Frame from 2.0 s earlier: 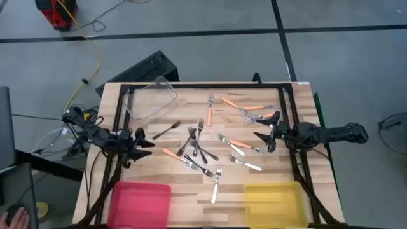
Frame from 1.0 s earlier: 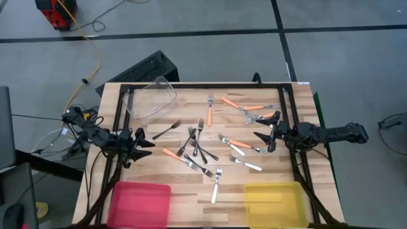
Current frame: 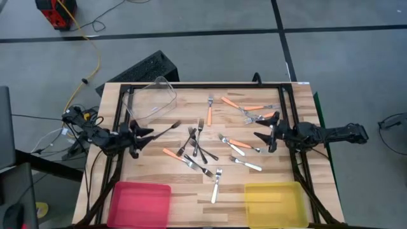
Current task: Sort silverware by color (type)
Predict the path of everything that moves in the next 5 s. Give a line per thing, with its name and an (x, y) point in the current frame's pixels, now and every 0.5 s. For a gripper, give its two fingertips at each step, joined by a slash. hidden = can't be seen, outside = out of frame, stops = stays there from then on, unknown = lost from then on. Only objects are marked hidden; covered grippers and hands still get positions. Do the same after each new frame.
white-handled fork: (245, 163) (245, 163) (245, 163) (245, 163) (245, 163) (245, 163) (245, 163) (245, 163) (245, 163) (245, 165) (231, 151)
robot's left gripper: (154, 130)/(154, 136) (153, 127)/(154, 133) (150, 124)/(151, 129) (138, 109)/(139, 114) (137, 107)/(138, 113) (137, 107)/(138, 112) stops
robot's right gripper: (253, 133)/(255, 122) (254, 131)/(255, 123) (254, 124)/(257, 117) (261, 113)/(265, 105) (253, 121)/(258, 111) (243, 144)/(246, 133) (244, 163)/(247, 151) (246, 170)/(248, 159) (248, 168)/(249, 163) (247, 166)/(247, 164) (230, 151)/(231, 149)

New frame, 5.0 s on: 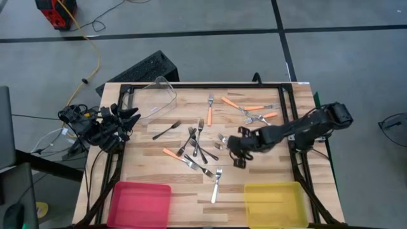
white-handled fork: (231, 151) (213, 127) (192, 107) (167, 94) (162, 90) (165, 88) (164, 91) (160, 101) (159, 104) stops
robot's right gripper: (230, 151)/(231, 149) (206, 122)/(207, 120) (183, 103)/(184, 100) (162, 91)/(163, 89) (160, 92)/(161, 90) (165, 88)/(167, 86) (166, 88)/(168, 86) (165, 90)/(169, 85) (178, 85)/(181, 78) (223, 88)/(225, 80) (259, 102)/(262, 97)

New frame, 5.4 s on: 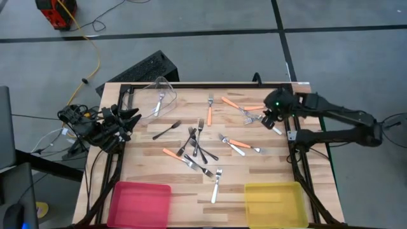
orange-handled fork: (261, 118) (261, 118) (261, 118) (260, 117) (262, 118) (262, 119) (257, 116) (251, 111) (246, 113) (240, 127) (238, 153)
robot's right gripper: (263, 112)/(266, 107) (256, 116)/(260, 109) (254, 125)/(256, 116) (252, 124)/(254, 116) (252, 123)/(254, 117) (254, 119)/(254, 118) (251, 117)/(252, 117) (240, 109)/(241, 108) (231, 110)/(231, 110) (227, 127)/(227, 126) (234, 154)/(234, 154)

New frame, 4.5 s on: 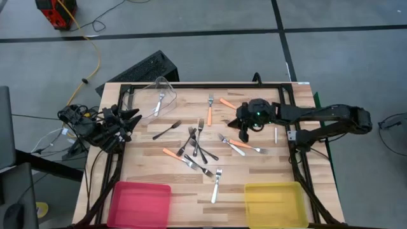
orange-handled fork: (240, 127) (238, 153) (253, 181) (260, 187) (268, 194) (275, 200) (274, 203) stops
robot's right gripper: (227, 127)/(227, 126) (234, 154)/(234, 154) (248, 181)/(248, 181) (265, 187)/(265, 186) (268, 197)/(268, 196) (270, 206)/(270, 205) (268, 209)/(268, 208) (267, 208)/(267, 208) (267, 207)/(267, 205) (268, 205)/(268, 203) (267, 206)/(268, 200)

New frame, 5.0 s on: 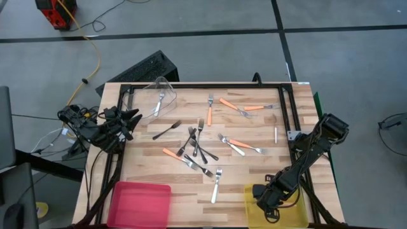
robot's right gripper: (267, 206)/(268, 200) (262, 201)/(262, 195) (230, 155)/(232, 149) (202, 141)/(204, 136) (192, 143)/(195, 138) (194, 145)/(197, 140) (196, 146)/(199, 141) (195, 146)/(198, 141) (197, 144)/(197, 144) (199, 143)/(200, 142) (200, 154)/(202, 145)

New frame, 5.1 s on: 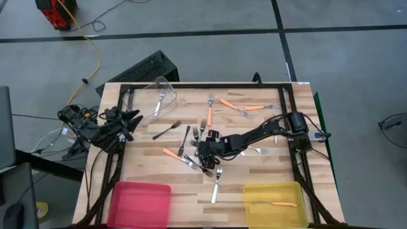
black fork: (205, 149) (205, 149) (205, 149) (204, 149) (200, 149) (195, 146) (189, 141) (184, 141) (176, 156) (170, 171) (153, 184)
black fork: (199, 146) (199, 146) (199, 146) (198, 147) (193, 152) (189, 154) (184, 155) (178, 151) (177, 146) stops
robot's right gripper: (201, 154)/(202, 146) (202, 152)/(202, 145) (205, 146)/(205, 145) (203, 147)/(203, 146) (196, 146)/(196, 146) (190, 146)/(190, 145) (185, 140)/(185, 140) (180, 139)/(180, 138) (169, 153)/(169, 152) (163, 171)/(163, 170) (141, 187)/(141, 186)

